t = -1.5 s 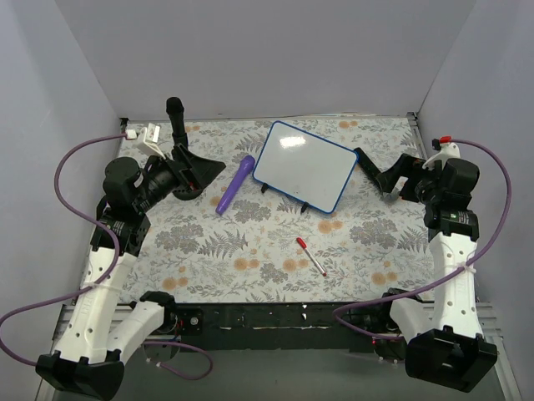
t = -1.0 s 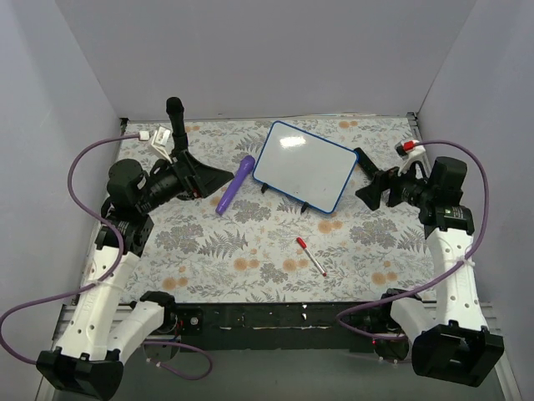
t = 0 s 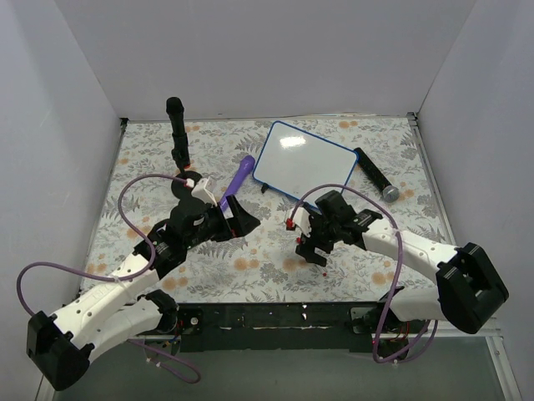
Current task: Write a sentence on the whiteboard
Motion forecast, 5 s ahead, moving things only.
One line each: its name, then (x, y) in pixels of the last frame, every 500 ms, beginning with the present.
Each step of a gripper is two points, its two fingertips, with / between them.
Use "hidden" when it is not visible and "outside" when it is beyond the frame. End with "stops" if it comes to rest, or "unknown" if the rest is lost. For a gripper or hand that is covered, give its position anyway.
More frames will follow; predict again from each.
white marker pen: (313, 258) (329, 246) (345, 234) (362, 222) (362, 222) (363, 222) (367, 222) (360, 234) (359, 237) (359, 237) (355, 240)
red marker cap: (301, 242) (322, 241) (344, 240) (365, 239) (365, 239) (367, 239) (374, 238) (369, 250) (368, 252) (368, 252) (364, 255)
robot's left gripper: (236, 226)/(259, 221) (221, 224)/(243, 214) (219, 229)/(241, 219) (223, 230)/(244, 221) (224, 230)/(246, 221) (227, 230)/(248, 224) (227, 232)/(247, 226) stops
robot's right gripper: (306, 260)/(311, 235) (296, 249)/(306, 227) (296, 247)/(304, 231) (296, 251)/(304, 234) (331, 230)/(340, 212) (362, 231)/(376, 226) (367, 225)/(369, 225) (356, 238)/(362, 237) (358, 234)/(363, 214) (366, 245)/(353, 222) (360, 241)/(347, 220)

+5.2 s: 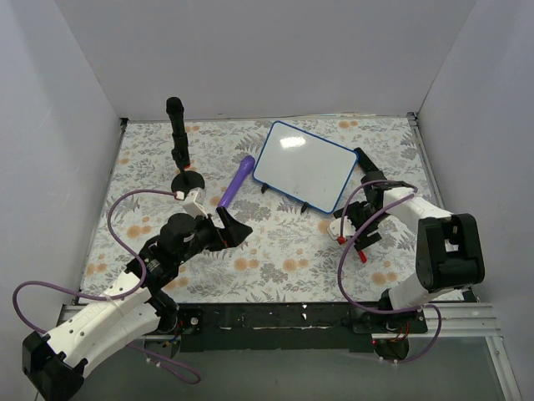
white marker pen: (354, 241) (349, 245) (342, 249) (325, 251) (319, 248) (312, 246) (308, 244) (307, 245) (300, 249) (291, 255) (291, 255)
red marker cap: (362, 256) (359, 259) (353, 260) (334, 252) (319, 246) (303, 240) (293, 236) (292, 236) (291, 236) hidden hidden
robot's left gripper: (229, 232)/(251, 228) (231, 232)/(252, 228) (232, 232)/(252, 228) (232, 233)/(252, 229) (238, 241)/(256, 236) (240, 244)/(257, 238) (243, 250)/(259, 242) (243, 253)/(257, 245) (236, 255)/(251, 247) (230, 251)/(247, 243) (230, 253)/(248, 244)
robot's right gripper: (359, 243)/(345, 222) (356, 249)/(341, 228) (353, 252)/(341, 237) (342, 247)/(342, 247) (330, 245)/(330, 245) (303, 247)/(306, 240) (318, 257)/(317, 243) (323, 244)/(323, 244) (307, 266)/(307, 266) (292, 258)/(290, 255) (296, 251)/(289, 243)

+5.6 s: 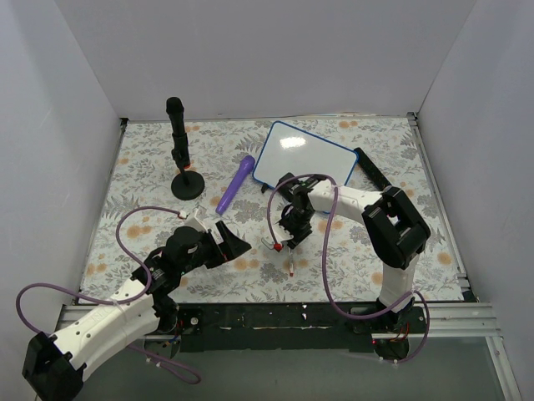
robot's left gripper: (231, 253)/(250, 245) (236, 254)/(254, 247) (234, 255)/(253, 248) (234, 255)/(251, 248) (247, 259)/(260, 253) (263, 260)/(273, 256) (282, 262)/(287, 261) (289, 263)/(290, 263) (284, 258)/(286, 259) stops
robot's right gripper: (295, 243)/(286, 236) (302, 251)/(298, 246) (304, 264)/(300, 253) (289, 264)/(288, 263) (295, 261)/(295, 259) (294, 255)/(294, 254) (293, 258)/(292, 256) (294, 260)/(294, 259) (300, 261)/(295, 246) (295, 256)/(295, 256) (293, 259)/(293, 258)

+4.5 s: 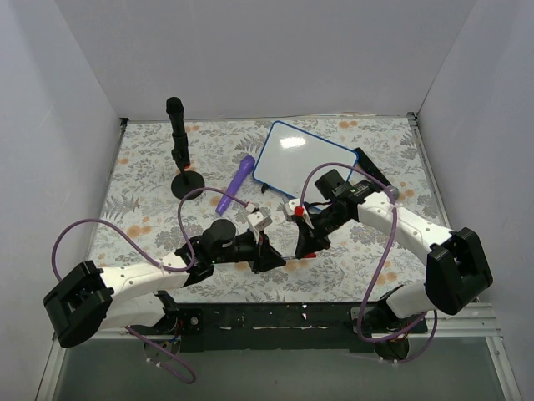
white marker pen: (291, 257) (292, 255) (295, 255) (297, 250) (297, 248) (297, 248) (296, 248) (285, 250) (279, 250) (280, 248) (257, 226)
red marker cap: (310, 256) hidden hidden (315, 249) (315, 248) (315, 248) (315, 248) (303, 248) (297, 249) (299, 247) (311, 243)
robot's left gripper: (284, 259)/(286, 261) (287, 256)/(288, 258) (283, 248)/(289, 258) (284, 248)/(288, 255) (285, 249)/(288, 252) (285, 248)/(288, 250) (285, 247)/(286, 248) (274, 248)/(276, 249) (277, 250)/(278, 251) (277, 245)/(278, 246) (253, 227)/(255, 229)
robot's right gripper: (295, 256)/(295, 256) (293, 259)/(293, 258) (292, 259)/(292, 259) (290, 254)/(290, 254) (289, 253)/(289, 253) (288, 253)/(288, 252) (288, 253)/(288, 252) (304, 249)/(299, 234) (300, 258)/(295, 245) (295, 255)/(295, 254) (308, 251)/(307, 249)

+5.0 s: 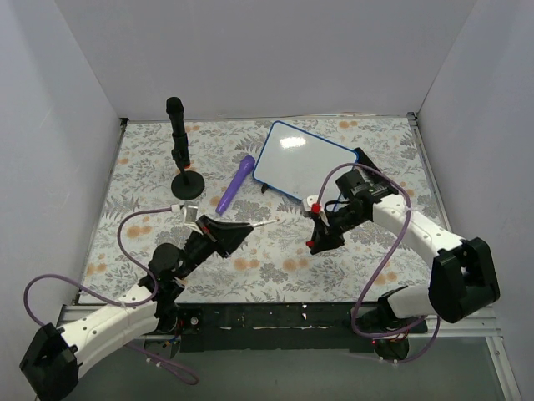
white marker pen: (255, 225) (254, 216) (253, 227) (251, 226) (249, 223) (249, 221) (247, 218) (248, 217) (249, 218) (249, 217) (248, 213)
red marker cap: (312, 243) (366, 219) (375, 230) hidden (383, 240) stops
robot's left gripper: (251, 226)/(253, 227) (250, 215)/(252, 217) (252, 225)/(254, 227) (250, 224)/(252, 226) (248, 222)/(250, 224) (247, 220)/(249, 222) (245, 217)/(247, 219) (247, 217)/(249, 219) (248, 217)/(250, 219) (249, 215)/(251, 217) (248, 213)/(250, 214)
robot's right gripper: (309, 251)/(309, 248) (361, 226)/(362, 224) (372, 237)/(374, 236) (371, 238)/(380, 231) (371, 231)/(380, 223) (369, 190)/(385, 174) (355, 193)/(365, 188) (344, 185)/(351, 183) (334, 178)/(339, 177) (332, 172)/(332, 172) (334, 163)/(334, 163)

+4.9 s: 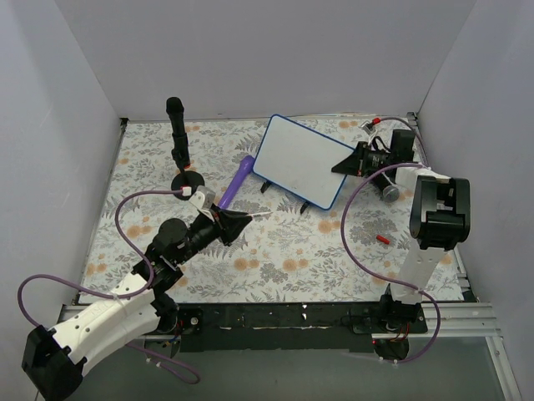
white marker pen: (249, 215) (245, 205) (246, 211) (249, 224) (249, 227) (250, 229) (250, 228) (250, 226) (250, 225) (249, 223) (246, 220)
blue-framed whiteboard: (304, 161) (309, 153) (309, 182) (308, 225) stops
robot's left gripper: (248, 214)/(251, 216) (243, 204)/(245, 206) (231, 212)/(233, 214) (244, 225)/(246, 228) (241, 225)/(242, 227) (247, 228)/(249, 230) (246, 226)/(248, 228) (247, 225)/(248, 227) (246, 225)/(248, 227) (246, 225)/(248, 227) (242, 220)/(244, 222)
robot's right gripper: (332, 168)/(332, 168) (341, 147)/(341, 147) (343, 203)/(343, 203) (343, 225)/(343, 225) (341, 231)/(341, 231) stops

